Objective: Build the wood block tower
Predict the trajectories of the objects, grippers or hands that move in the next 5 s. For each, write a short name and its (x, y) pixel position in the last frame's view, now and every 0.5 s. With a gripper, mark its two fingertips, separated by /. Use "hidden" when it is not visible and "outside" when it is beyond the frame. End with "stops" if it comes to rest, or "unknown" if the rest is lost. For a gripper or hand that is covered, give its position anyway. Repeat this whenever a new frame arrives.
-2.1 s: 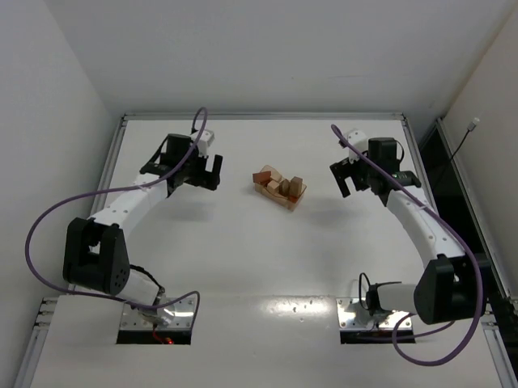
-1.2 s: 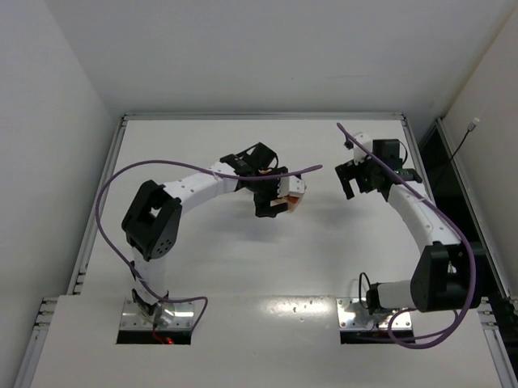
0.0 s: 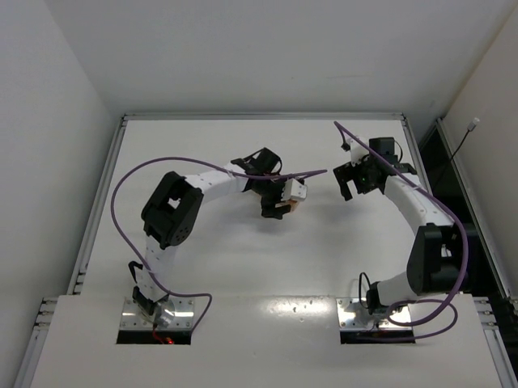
translucent amber plastic tray: (279, 191) (279, 191) (274, 205) (268, 219) (267, 225) (273, 228) (272, 229) (270, 227) (271, 229) (275, 240) (273, 243)
reddish-brown flat plank: hidden hidden hidden (245, 217) (245, 220) (251, 220) (235, 224) (226, 226) stops
striped rectangular wood block: hidden hidden hidden hidden (264, 221) (270, 222) (268, 223) (264, 220) (257, 217) (247, 216) (245, 216)
small plain wood cube: hidden hidden hidden hidden hidden hidden (255, 221) (255, 219) (255, 218) hidden (260, 211)
small lettered wood cube: hidden hidden hidden hidden hidden hidden (233, 242) (231, 248) (229, 254) stops
reddish arch block: hidden hidden hidden (250, 228) (251, 231) (257, 233) (255, 235) (252, 234) (254, 236) (257, 247) (254, 243)
dark red roof-shaped block: hidden (293, 198) (290, 209) (287, 220) (287, 224) (293, 226) (290, 228) (287, 224) (284, 223) (274, 231) (274, 231)
robot's left gripper: (285, 201)/(283, 218) (285, 201)/(284, 209) (285, 204)/(285, 204) (281, 222)/(281, 222) (281, 219)/(281, 219) (284, 228)/(284, 228) (278, 228)/(278, 228) (283, 233)/(283, 233) (279, 240)/(279, 240) (290, 227)/(290, 227) (286, 236)/(286, 236)

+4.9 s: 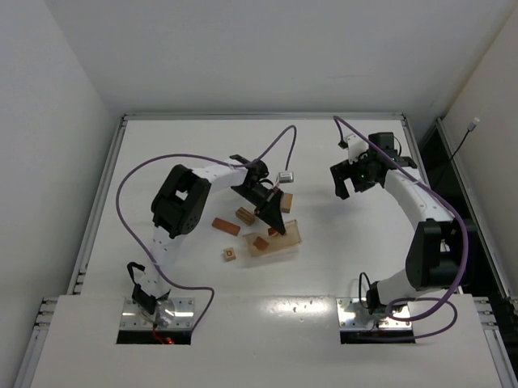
translucent amber plastic tray: (273, 239) (275, 250) (275, 230) (253, 174) (231, 163) (231, 161) (250, 183) (269, 222) (236, 158) (177, 166) (151, 166)
striped rectangular wood block: (245, 216) (245, 216) (245, 216) (245, 216) (245, 216) (245, 216) (245, 218) (245, 244) stops
tan rectangular wood block: (287, 202) (287, 202) (287, 202) (287, 202) (287, 202) (287, 202) (288, 203) (305, 209) stops
pale flat wood plank: hidden hidden hidden (244, 179) (244, 179) (244, 179) (258, 201) (274, 235) stops
small plain wood cube: (260, 211) (260, 211) (260, 211) (260, 211) (260, 211) (260, 211) (260, 213) (261, 244) stops
reddish arch block: (260, 243) (243, 243) (261, 249) (261, 249) (261, 249) (261, 249) (262, 249) (263, 254) stops
dark red roof-shaped block: (274, 231) (275, 231) (277, 231) (277, 231) (277, 231) (277, 231) (277, 232) (283, 247) stops
robot's left gripper: (286, 234)/(286, 234) (290, 238)/(290, 238) (290, 225)/(290, 225) (266, 167)/(266, 167) (236, 161)/(236, 161) (247, 160)/(247, 160) (267, 188)/(267, 188) (284, 234)/(284, 234) (255, 154)/(255, 154) (186, 140)/(186, 140) (158, 150)/(158, 150)

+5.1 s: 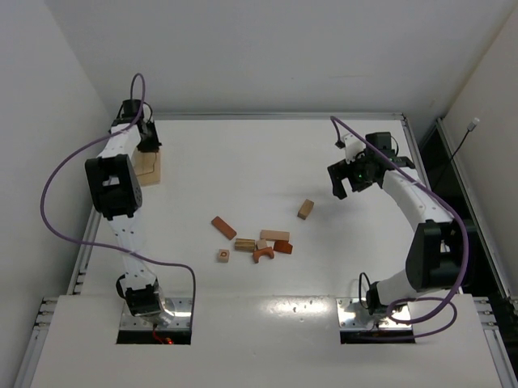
striped rectangular wood block: (245, 244) (245, 244) (245, 244) (245, 244) (245, 244) (245, 244) (246, 226) (254, 217) (267, 203) (273, 200) (274, 201)
robot's left gripper: (158, 151)/(158, 151) (146, 162)/(164, 157) (217, 155)/(228, 169) (235, 240)/(233, 254) (246, 232)/(245, 247) (245, 245)/(243, 257) (248, 243)/(249, 248) (259, 221)/(260, 225) (270, 202)/(271, 206) (274, 203)/(275, 206) (277, 202)/(277, 205)
robot's right gripper: (333, 193)/(355, 181) (333, 193)/(354, 182) (321, 200)/(338, 184) (333, 197)/(353, 181) (340, 194)/(362, 181) (341, 194)/(364, 181) (333, 195)/(353, 181) (305, 192)/(310, 171) (287, 204)/(284, 186) (279, 202)/(275, 188) (276, 201)/(274, 194)

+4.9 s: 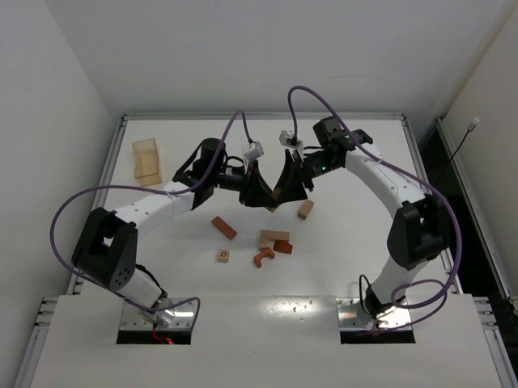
striped rectangular wood block: (274, 200) (275, 201) (276, 194) (280, 179) (282, 171) (272, 182) (269, 182) (268, 186) stops
robot's left gripper: (277, 201)/(277, 205) (277, 201)/(277, 205) (275, 197)/(276, 201) (239, 176)/(250, 184) (214, 175)/(226, 175) (204, 169)/(217, 168) stops
robot's right gripper: (276, 202)/(274, 194) (276, 201)/(275, 195) (276, 196)/(276, 192) (283, 178)/(285, 174) (281, 165)/(282, 161) (271, 183)/(272, 178) (268, 183)/(268, 178) (266, 186)/(267, 182) (266, 188)/(266, 184) (266, 189)/(266, 184) (266, 195)/(267, 179)

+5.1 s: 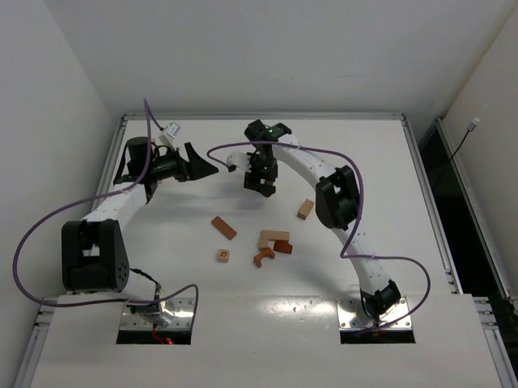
tan rectangular wood block: (305, 209) (305, 209) hidden (305, 209) (305, 209) (303, 219) (303, 220) (308, 210) (297, 203) (295, 209) (296, 208)
robot's left gripper: (206, 172)/(218, 170) (204, 171)/(218, 172) (277, 196)/(293, 214) (297, 210)/(316, 218) (301, 209)/(316, 216) (302, 217)/(307, 220) (313, 213)/(314, 217) (309, 211)/(310, 215) (299, 204)/(300, 208) (298, 211)/(298, 214) (299, 209)/(299, 212)
robot's right gripper: (266, 196)/(267, 178) (268, 177)/(271, 156) (367, 143)/(391, 133) (380, 157)/(405, 155) (376, 158)/(400, 158) (368, 163)/(386, 159) (346, 180)/(351, 169) (316, 186)/(316, 174) (312, 203)/(309, 191) (307, 205)/(304, 193) (304, 211)/(300, 200)

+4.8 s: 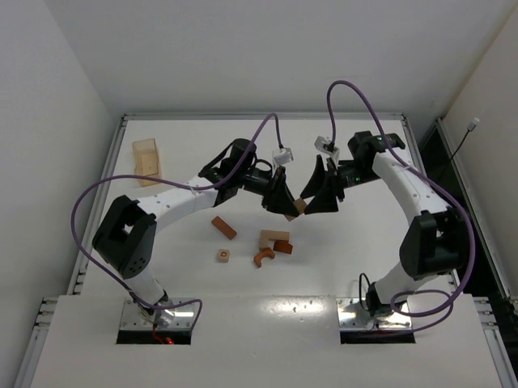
tan rectangular wood block: (295, 209) (296, 205) (296, 205) (297, 204) (301, 199) (301, 188) (288, 188) (283, 187) (278, 186) stops
robot's left gripper: (298, 211)/(298, 214) (299, 207)/(300, 210) (300, 207)/(300, 210) (300, 208)/(301, 211) (287, 200)/(293, 212) (231, 173)/(241, 175) (221, 166)/(232, 167) stops
robot's right gripper: (304, 210)/(300, 198) (302, 208)/(300, 202) (302, 207)/(300, 202) (301, 205)/(300, 202) (305, 200)/(304, 196) (303, 187)/(304, 182) (290, 190)/(291, 186) (286, 194)/(287, 189) (279, 187)/(280, 182) stops

